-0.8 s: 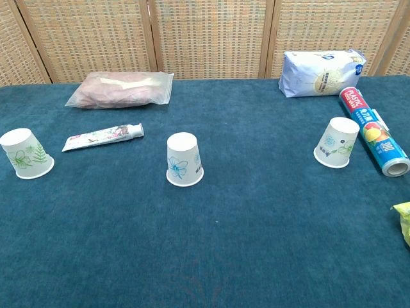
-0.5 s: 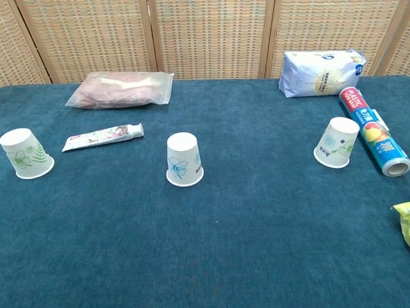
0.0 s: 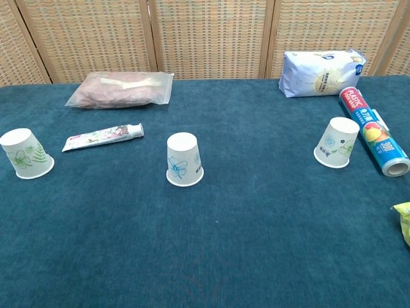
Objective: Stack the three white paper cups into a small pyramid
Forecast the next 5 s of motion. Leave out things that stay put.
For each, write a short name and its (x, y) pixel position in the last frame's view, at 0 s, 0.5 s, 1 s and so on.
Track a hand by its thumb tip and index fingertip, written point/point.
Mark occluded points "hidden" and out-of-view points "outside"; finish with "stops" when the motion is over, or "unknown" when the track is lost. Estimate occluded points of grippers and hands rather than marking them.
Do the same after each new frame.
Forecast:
paper cup with green fern print: (27, 154) (27, 154) (29, 152) (34, 144) (91, 147) (129, 155) (148, 157) (156, 156) (160, 157) stops
paper cup with blue flower print: (184, 160) (184, 160) (184, 160) (184, 160) (184, 160) (184, 160) (189, 160) (194, 160) stops
left robot hand: outside (1, 154)/(22, 110) (18, 154)/(30, 128) (25, 147)/(34, 121) (80, 149)/(93, 122) (120, 157)/(133, 130) (140, 160)/(153, 132) (140, 155)/(158, 113) (110, 136)/(134, 71) outside outside
right robot hand: outside outside outside outside outside outside outside outside outside (409, 96)/(389, 46) (369, 129)/(339, 80)

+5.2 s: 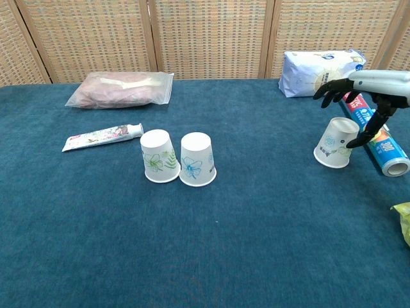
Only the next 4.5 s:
paper cup with blue and green flowers: (337, 143) (337, 143) (335, 129) (260, 66) (192, 88) (182, 109) (178, 117) stops
right robot hand: (348, 146)/(315, 98) (341, 148)/(319, 119) (338, 132)/(324, 115) (265, 72)/(244, 50) (192, 93)/(172, 71) (181, 116)/(162, 94) (176, 124)/(158, 103) (176, 128)/(155, 104) (183, 124)/(143, 76) (240, 88)/(186, 24)

